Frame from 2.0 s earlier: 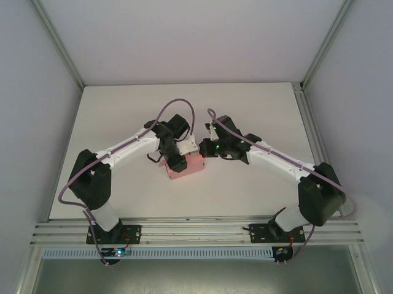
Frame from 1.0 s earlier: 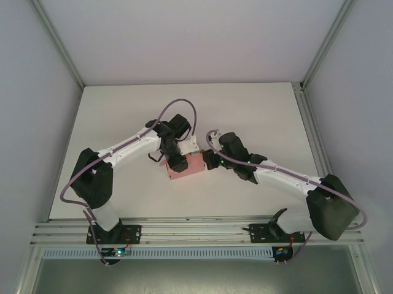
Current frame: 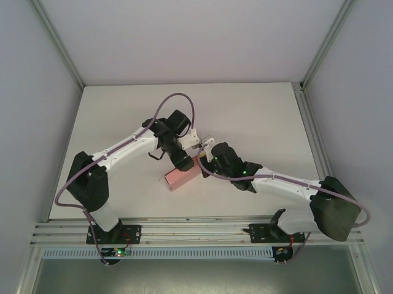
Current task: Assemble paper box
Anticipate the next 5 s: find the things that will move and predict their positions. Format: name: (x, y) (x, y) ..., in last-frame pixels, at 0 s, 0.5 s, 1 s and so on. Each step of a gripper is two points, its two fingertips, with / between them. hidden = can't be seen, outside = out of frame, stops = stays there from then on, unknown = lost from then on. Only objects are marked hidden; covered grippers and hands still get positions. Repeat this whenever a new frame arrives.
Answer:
pink paper box: (184, 173) (185, 170) (188, 167) (189, 166) (189, 165) (189, 165) (190, 165) (192, 168) (196, 173) (194, 174) (191, 172)
robot's left gripper: (182, 152)/(190, 166) (162, 145)/(177, 157) (163, 155)/(174, 160) (166, 161)/(171, 163) (170, 159)/(170, 159) (170, 159)/(171, 159) (172, 160)/(172, 159) (173, 163)/(174, 163) (179, 173)/(181, 173) (173, 176)/(192, 176) (156, 173)/(172, 159)
robot's right gripper: (198, 157)/(198, 157) (201, 156)/(201, 156) (205, 153)/(205, 153) (206, 153)/(206, 153) (207, 154)/(207, 154) (205, 153)/(205, 153) (206, 153)/(206, 153) (207, 154)/(208, 154) (214, 160)/(214, 159) (211, 162)/(211, 161) (208, 160)/(208, 160)

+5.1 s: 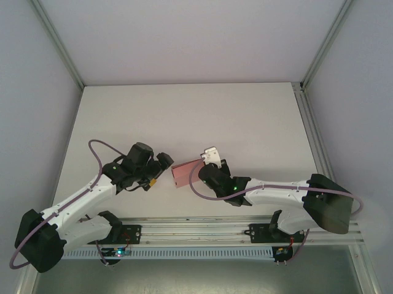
pink paper box: (190, 172) (190, 172) (190, 173) (190, 176) (190, 178) (191, 179) (192, 180) (190, 178) (187, 182) (188, 184) (188, 185)
robot's left gripper: (156, 178)/(171, 162) (166, 175)/(177, 158) (171, 171)/(179, 162) (171, 167)/(178, 162) (175, 169)/(181, 165) (175, 170)/(180, 168) (175, 169)/(180, 168) (173, 167)/(177, 167) (166, 175)/(172, 174) (159, 166)/(178, 165) (137, 153)/(159, 146)
robot's right gripper: (208, 160)/(208, 160) (206, 160)/(206, 160) (206, 160)/(206, 160) (205, 168)/(218, 162) (196, 174)/(213, 161) (199, 176)/(216, 167) (200, 174)/(209, 169) (198, 171)/(204, 167) (197, 171)/(201, 167) (194, 167)/(208, 159) (187, 181)/(189, 158)

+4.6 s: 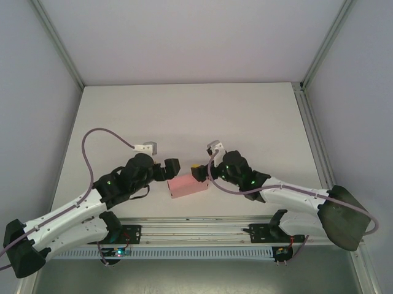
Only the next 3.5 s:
pink paper box: (188, 185) (188, 185) (189, 180) (198, 155) (203, 143) (204, 149) stops
robot's left gripper: (157, 163)/(176, 161) (133, 153)/(154, 146) (120, 160)/(141, 150) (119, 160)/(141, 150) (120, 160)/(141, 150) (118, 156)/(139, 147) (97, 152)/(118, 143) (112, 143)/(132, 139)
robot's right gripper: (192, 165)/(209, 154) (187, 181)/(186, 157) (192, 187)/(189, 176) (198, 151)/(198, 141) (201, 159)/(201, 139) (212, 140)/(227, 122) (245, 138)/(265, 134) (256, 130)/(277, 130)

